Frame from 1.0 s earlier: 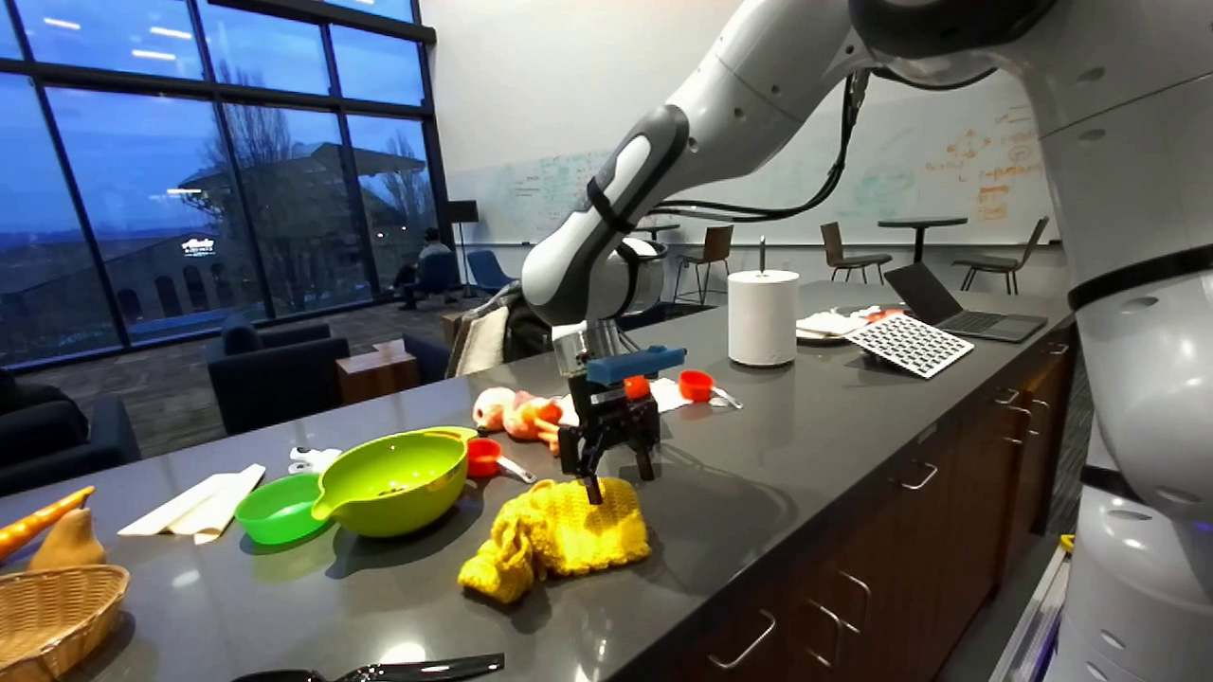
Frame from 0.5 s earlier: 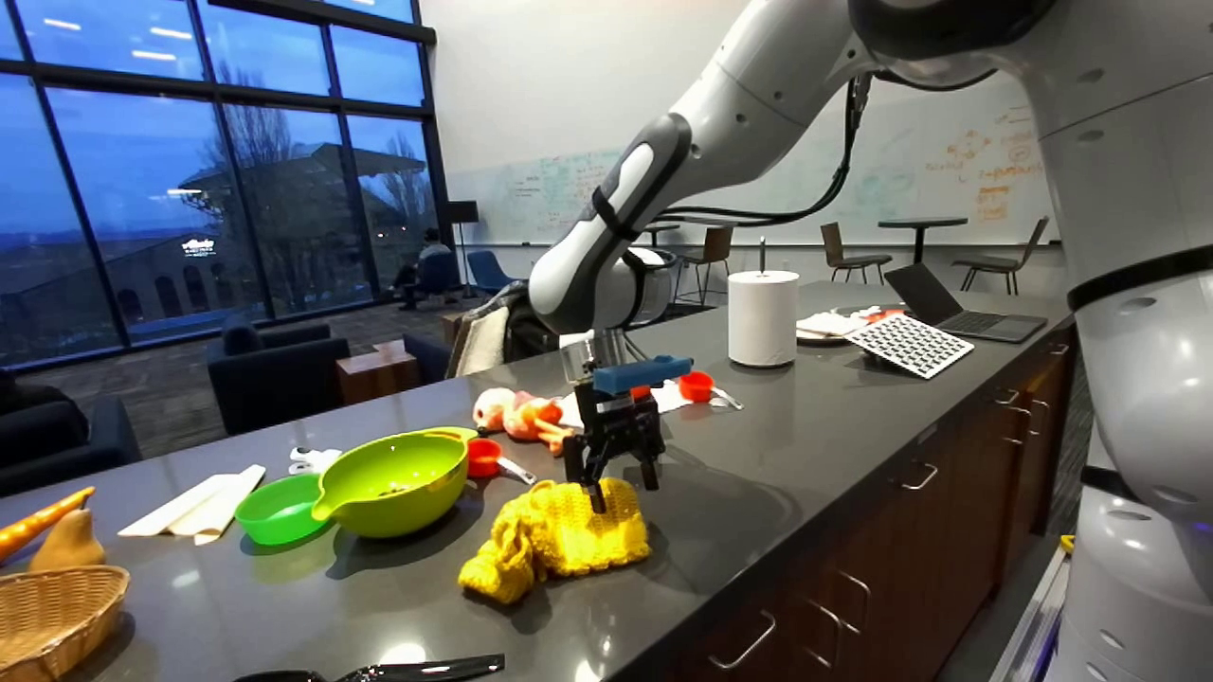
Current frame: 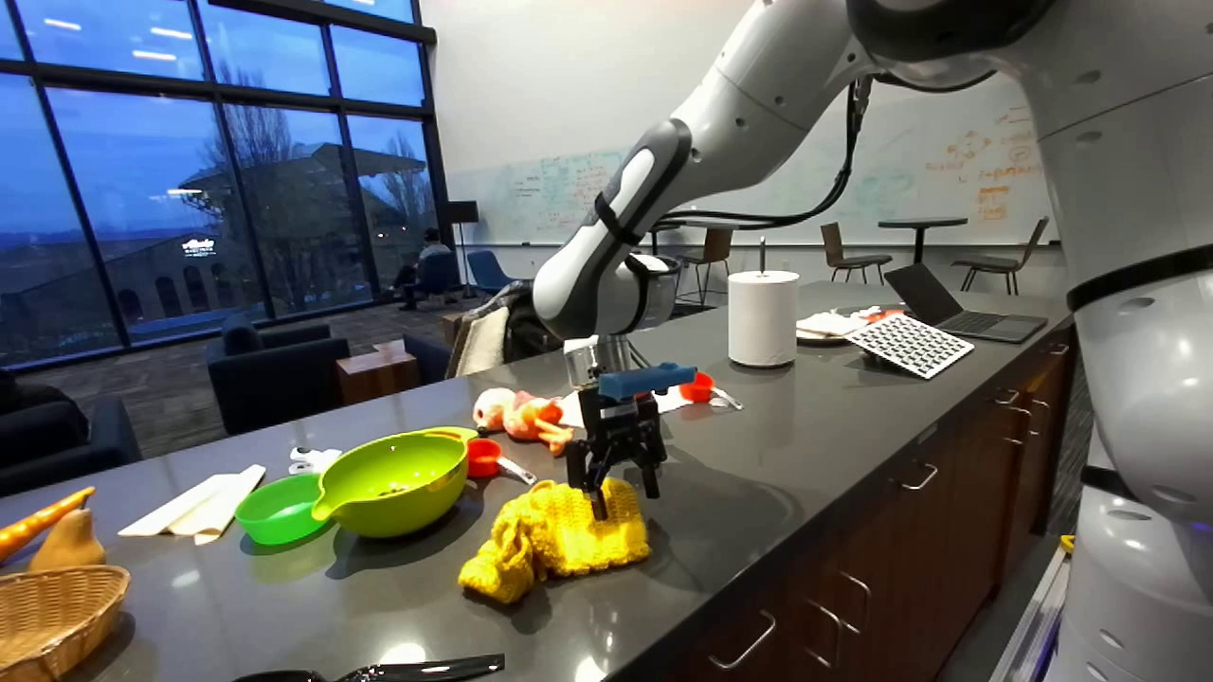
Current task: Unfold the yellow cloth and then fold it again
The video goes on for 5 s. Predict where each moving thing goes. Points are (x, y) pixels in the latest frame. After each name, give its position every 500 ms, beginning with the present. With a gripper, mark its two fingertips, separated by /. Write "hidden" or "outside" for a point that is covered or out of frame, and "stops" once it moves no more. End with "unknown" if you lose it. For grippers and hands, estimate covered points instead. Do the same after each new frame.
yellow knitted cloth: (557, 536) (557, 536) (559, 536) (573, 514) (588, 488) (600, 475) (616, 480) (624, 492) (630, 500) stops
gripper: (651, 499)/(604, 519) (648, 513)/(619, 525) (635, 520)/(632, 521) (639, 471)/(637, 472) (626, 388)/(625, 389) (629, 377)/(628, 379) (663, 391)/(661, 393) (688, 420)/(686, 421) (701, 436)/(699, 437) (714, 432)/(697, 442) (709, 415)/(673, 435)

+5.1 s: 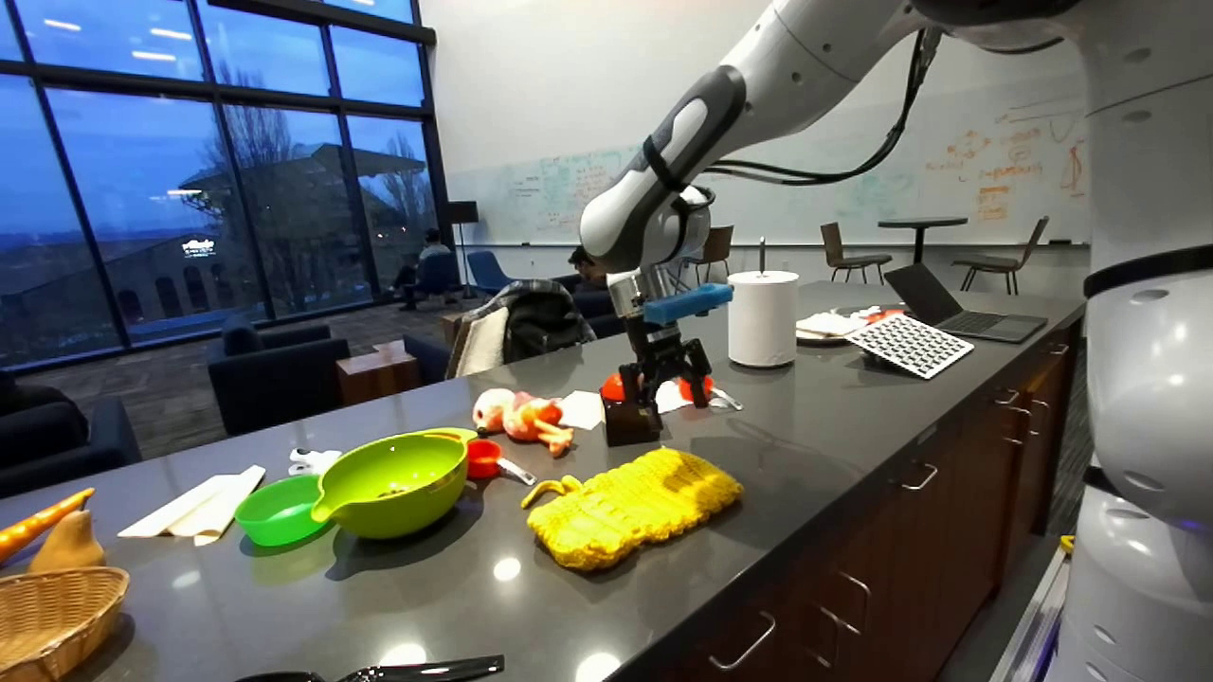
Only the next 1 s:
gripper: (700, 409)/(659, 429) (656, 399)/(610, 420) (617, 382)/(566, 406)

